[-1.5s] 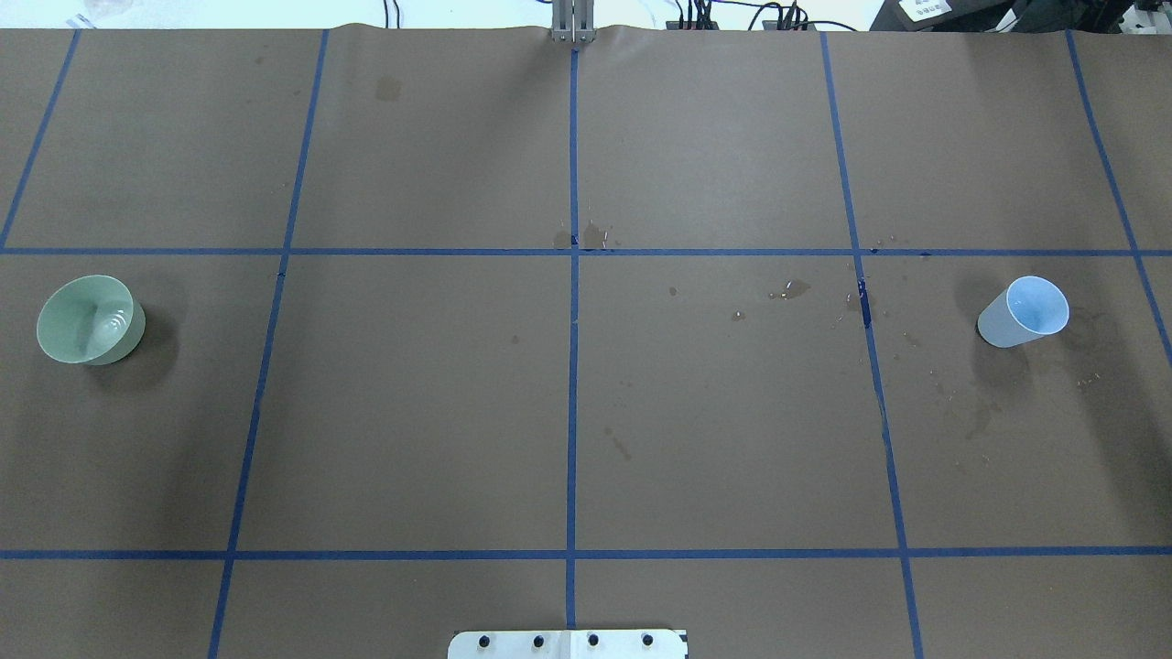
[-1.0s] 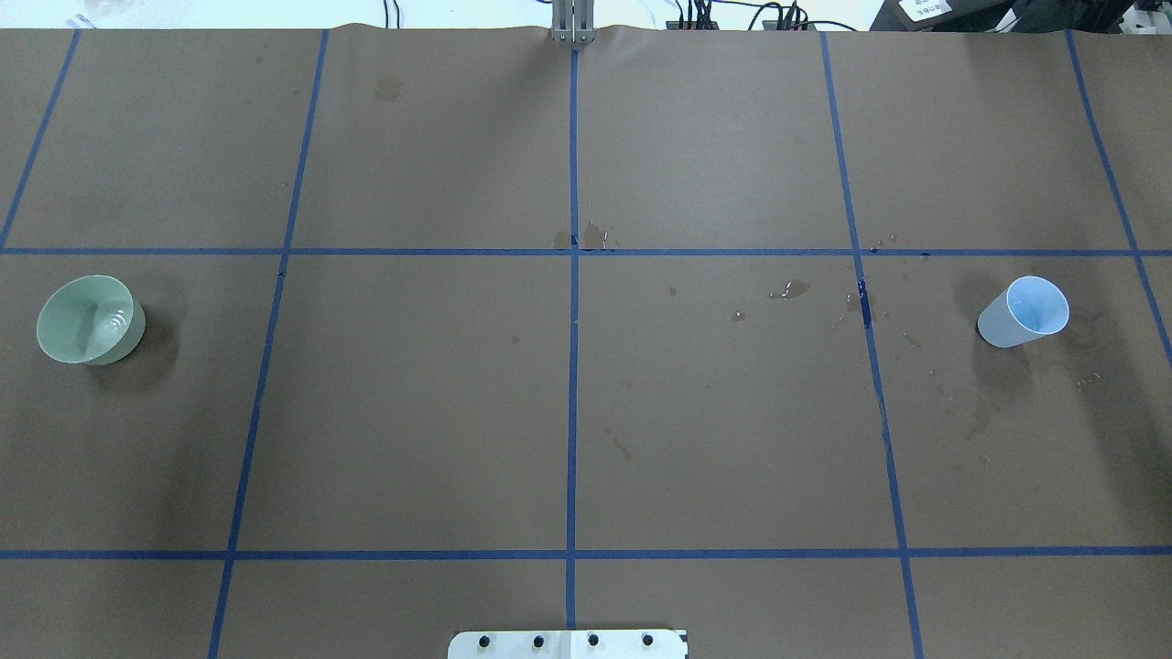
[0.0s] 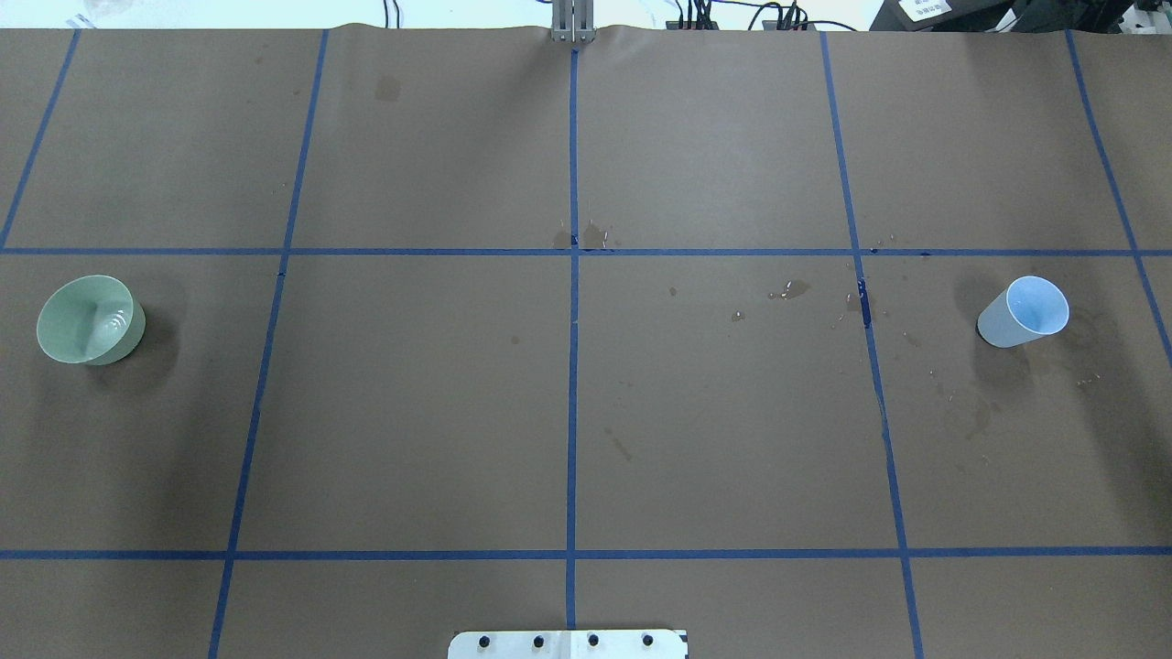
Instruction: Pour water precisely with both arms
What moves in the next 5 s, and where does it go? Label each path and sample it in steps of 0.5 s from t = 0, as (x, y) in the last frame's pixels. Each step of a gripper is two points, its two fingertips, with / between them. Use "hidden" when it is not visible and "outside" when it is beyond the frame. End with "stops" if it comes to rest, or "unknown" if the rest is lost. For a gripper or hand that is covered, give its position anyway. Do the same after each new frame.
pale green bowl: (90, 320) (90, 320) (90, 320) (94, 319) (99, 318) (103, 317) (126, 272) (250, 206) (449, 247) (551, 282) (577, 294)
robot's left gripper: outside outside outside/(50, 287) (17, 323)/(82, 313) (36, 331)/(81, 325) (64, 329)/(66, 329) (69, 294)/(71, 294) (194, 217)/(195, 216) (414, 266)/(415, 265) (518, 306)/(520, 305) (541, 313)/(543, 311)

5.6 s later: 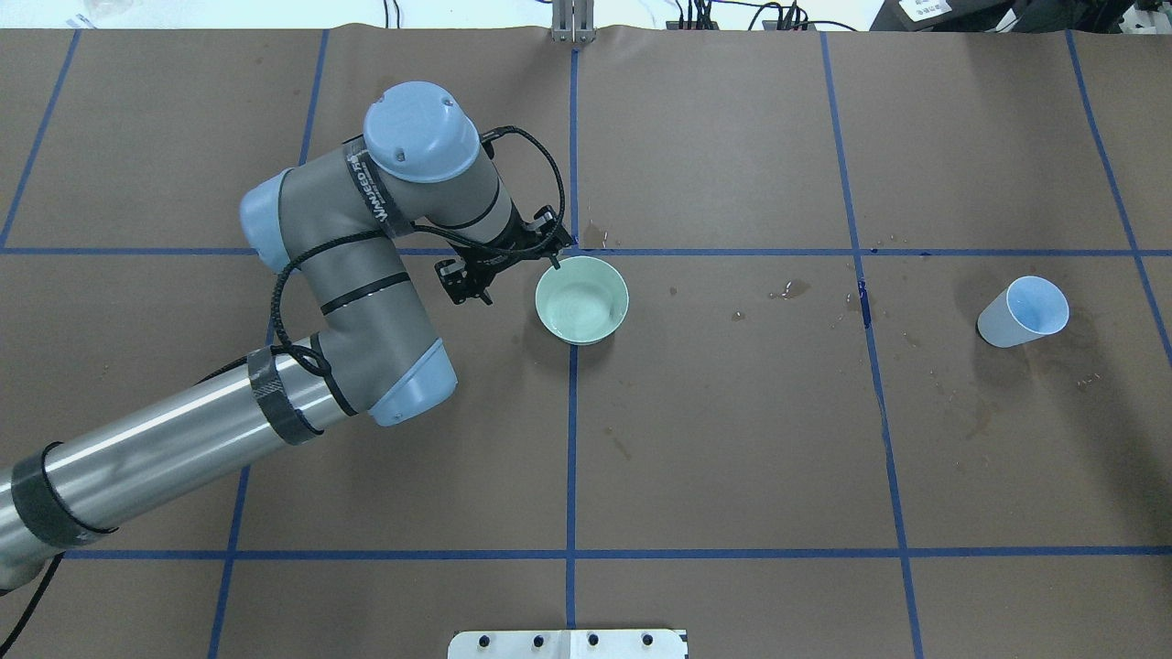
robot's left gripper: (495, 298)/(552, 269) (435, 292)/(501, 262) (423, 293)/(490, 262) (415, 292)/(481, 261) stops
robot's right gripper: outside outside outside (1098, 314)/outside (1009, 343)/(1091, 356) (979, 338)/(1056, 350) (968, 330)/(1043, 341) (959, 328)/(1032, 339) (966, 324)/(1040, 334) (975, 319)/(1049, 330) (979, 313)/(1053, 325)

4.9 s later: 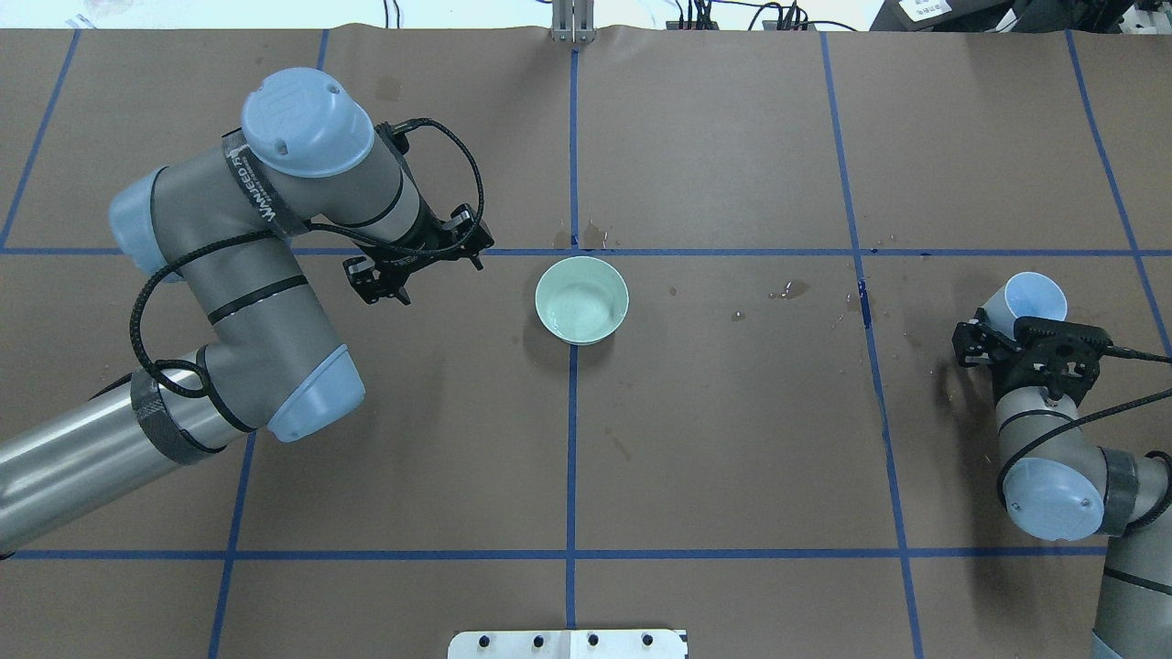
light blue cup: (1022, 308) (1022, 307) (1023, 304) (1014, 285) (996, 258) (937, 226) (818, 229) (733, 253) (686, 279) (652, 301) (639, 320)
robot's left gripper: (409, 296)/(475, 265) (406, 297)/(472, 266) (406, 299)/(472, 268) (404, 300)/(470, 269) (403, 300)/(469, 269) (402, 299)/(468, 268) (397, 297)/(464, 266) (341, 280)/(413, 256) (310, 266)/(383, 245) (301, 269)/(374, 247) (297, 271)/(370, 250)
robot's right gripper: (979, 314)/(1053, 326) (975, 308)/(1047, 320) (982, 302)/(1055, 315) (979, 286)/(1033, 297) (964, 260)/(1019, 265) (904, 241)/(958, 229) (771, 248)/(815, 221) (698, 285)/(734, 251) (662, 312)/(695, 273) (630, 336)/(663, 296) (624, 355)/(657, 316)

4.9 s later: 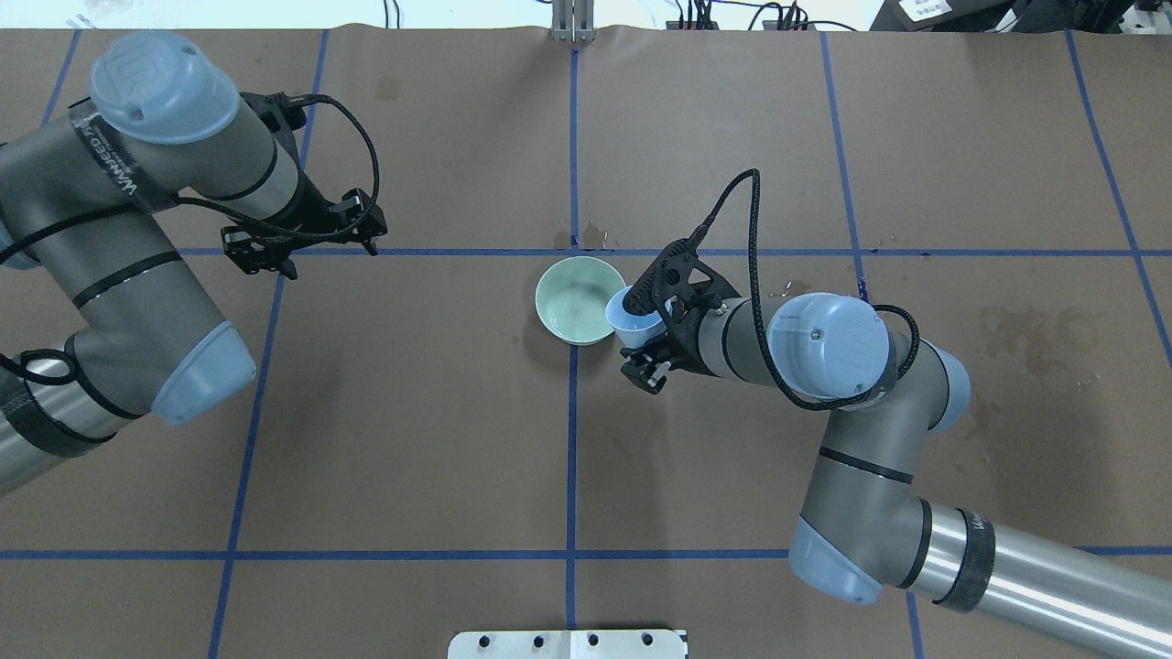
light blue cup: (639, 318) (635, 331) (633, 329) (628, 325) (620, 324) (616, 322) (615, 320) (610, 314) (642, 283) (679, 248) (732, 210)
robot's left gripper: (297, 271)/(370, 250) (296, 271)/(370, 250) (295, 272)/(369, 251) (292, 273)/(365, 252) (289, 272)/(363, 251) (287, 273)/(360, 252) (287, 273)/(360, 252) (287, 274)/(360, 252) (287, 274)/(360, 252) (288, 275)/(361, 253) (320, 280)/(393, 261)
robot's right gripper: (625, 354)/(658, 314) (618, 363)/(651, 323) (623, 359)/(654, 318) (615, 349)/(647, 308) (606, 350)/(638, 309) (607, 350)/(637, 308) (617, 352)/(647, 308) (621, 353)/(650, 309) (606, 342)/(636, 298) (618, 317)/(650, 275) (710, 236)/(750, 198)

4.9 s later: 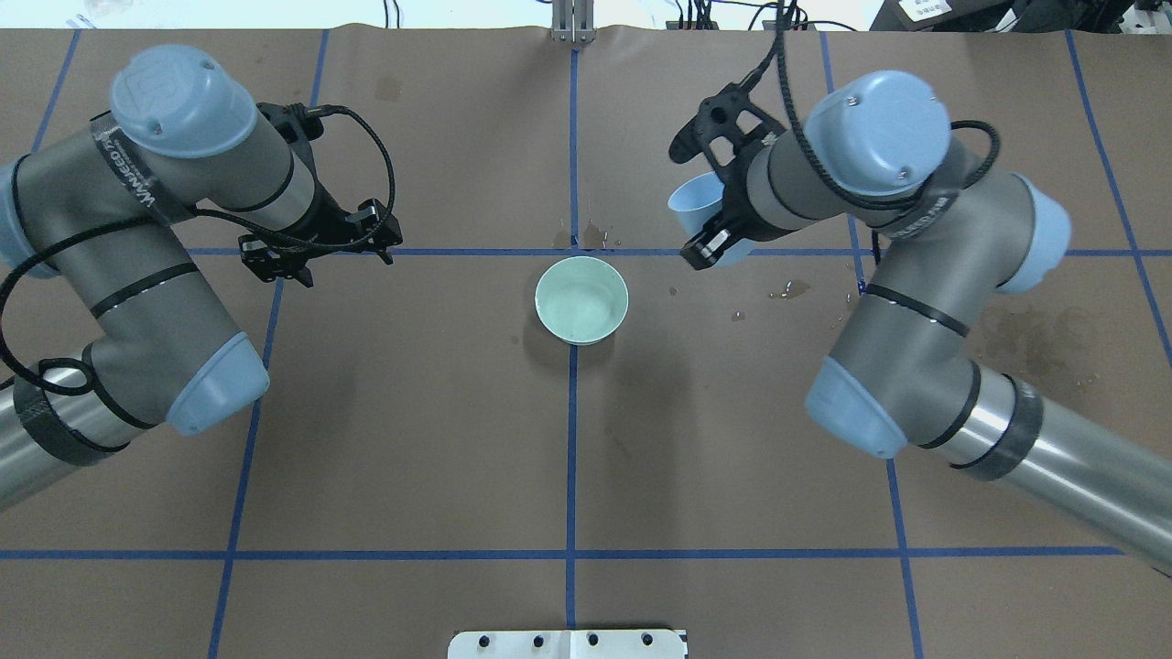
light blue cup: (710, 218) (871, 157) (1024, 103) (1101, 132) (1145, 182) (1130, 233) (1089, 279) (1074, 304) (1068, 325) (1075, 337) (1076, 343)
robot's left gripper: (311, 278)/(384, 259) (378, 293)/(449, 276) (420, 292)/(490, 277) (428, 291)/(498, 276) (427, 292)/(497, 276) (427, 293)/(496, 276) (424, 293)/(493, 276) stops
robot's right gripper: (691, 251)/(729, 213) (869, 143)/(922, 113) (982, 124)/(1039, 106) (1049, 146)/(1102, 140) (1126, 189)/outside (1087, 236)/(1139, 242) (1044, 276)/(1095, 280) (1018, 304)/(1069, 307) (1023, 317)/(1075, 319) (1032, 335)/(1084, 336) (1033, 339)/(1086, 339)

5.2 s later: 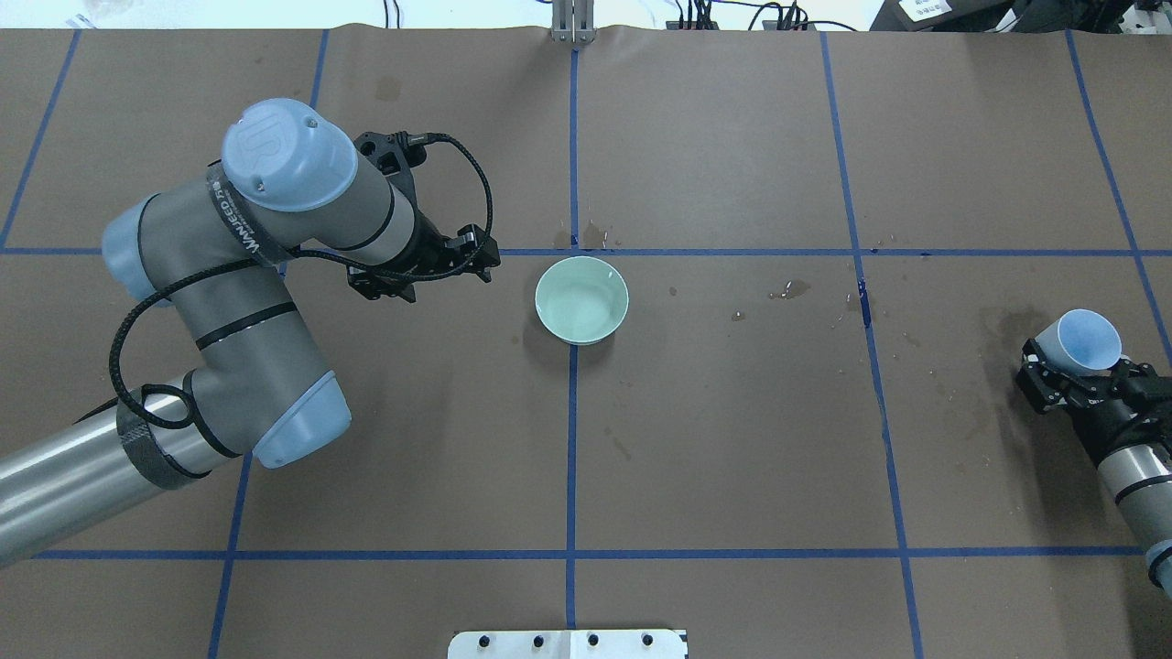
pale green bowl: (580, 300) (580, 300) (580, 300) (580, 300) (580, 300) (580, 300) (580, 300) (580, 300) (582, 300) (584, 296) (583, 276)
robot's left gripper: (415, 293)/(484, 276) (415, 293)/(484, 276) (412, 295)/(481, 277) (411, 295)/(480, 277) (413, 298)/(482, 280) (440, 314)/(507, 296) (489, 318)/(554, 299) (511, 319)/(570, 299) (528, 316)/(554, 307) (542, 311)/(549, 309) (542, 292)/(543, 291)
robot's right gripper: (1030, 341)/(1094, 341) (1044, 346)/(1115, 344) (1042, 345)/(1113, 343) (1064, 346)/(1138, 343) (1070, 341)/(1147, 333) (1106, 314)/outside (1133, 289)/outside (1147, 264)/outside outside outside outside

